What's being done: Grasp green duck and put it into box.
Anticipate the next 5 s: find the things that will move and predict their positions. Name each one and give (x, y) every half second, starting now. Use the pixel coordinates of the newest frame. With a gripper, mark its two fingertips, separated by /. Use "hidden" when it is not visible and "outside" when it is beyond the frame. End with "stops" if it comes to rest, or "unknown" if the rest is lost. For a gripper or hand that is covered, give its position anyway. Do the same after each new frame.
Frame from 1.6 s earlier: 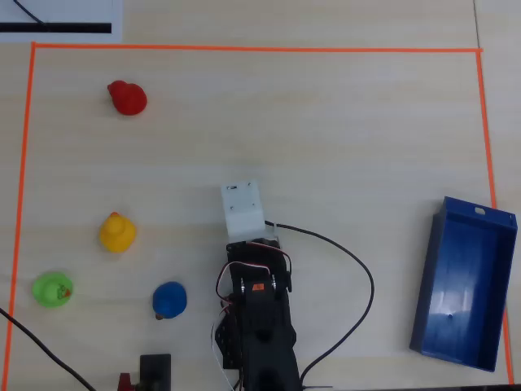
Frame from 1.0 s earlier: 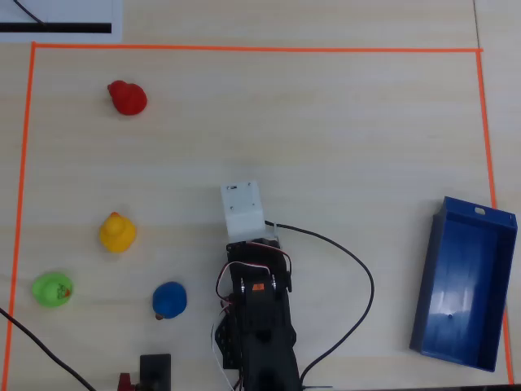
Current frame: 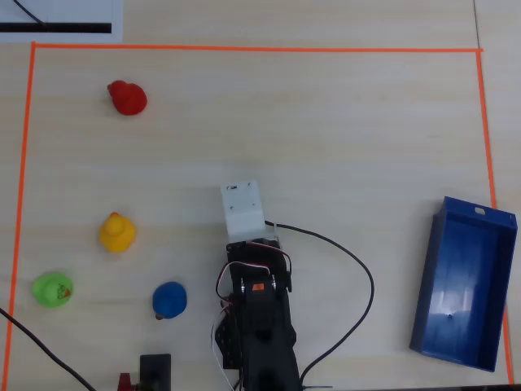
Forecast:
gripper: (253, 243)/(250, 243) (253, 243)/(250, 243) (253, 243)/(250, 243) (253, 243)/(250, 243) (251, 243)/(249, 243) (206, 230)/(205, 231) (129, 258)/(123, 281) (84, 254)/(79, 289) (55, 285)/(48, 324) (47, 277)/(39, 315) (43, 271)/(34, 309)

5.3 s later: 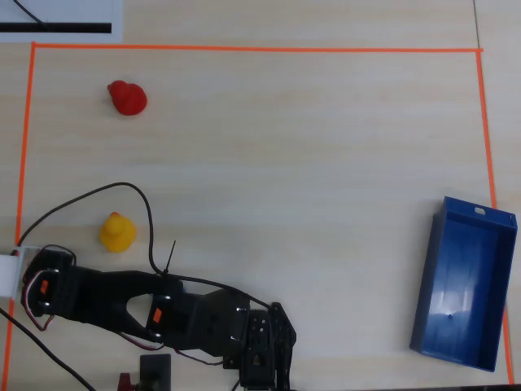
green rubber duck: hidden (52, 289) (53, 283) (54, 270) (55, 256) hidden hidden hidden (483, 273) (475, 268) (472, 261)
gripper: (43, 270)/(34, 306) (57, 271)/(49, 306) (59, 267)/(51, 297) (53, 266)/(50, 274) (57, 200)/(53, 208) (184, 28)/(175, 31) (396, 65)/(388, 62) (512, 196)/(507, 188) (499, 276)/(496, 268) (486, 275)/(482, 268) (474, 271)/(471, 265)

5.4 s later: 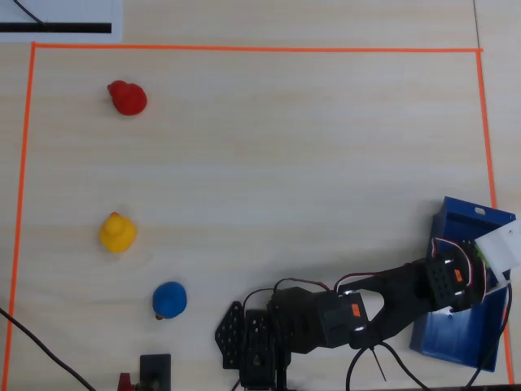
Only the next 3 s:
gripper: (477, 267)/(473, 258) (475, 258)/(465, 242) (479, 183)/(471, 171) (275, 169)/(275, 169) (248, 217)/(248, 217) (250, 238)/(250, 238) (252, 244)/(249, 244)

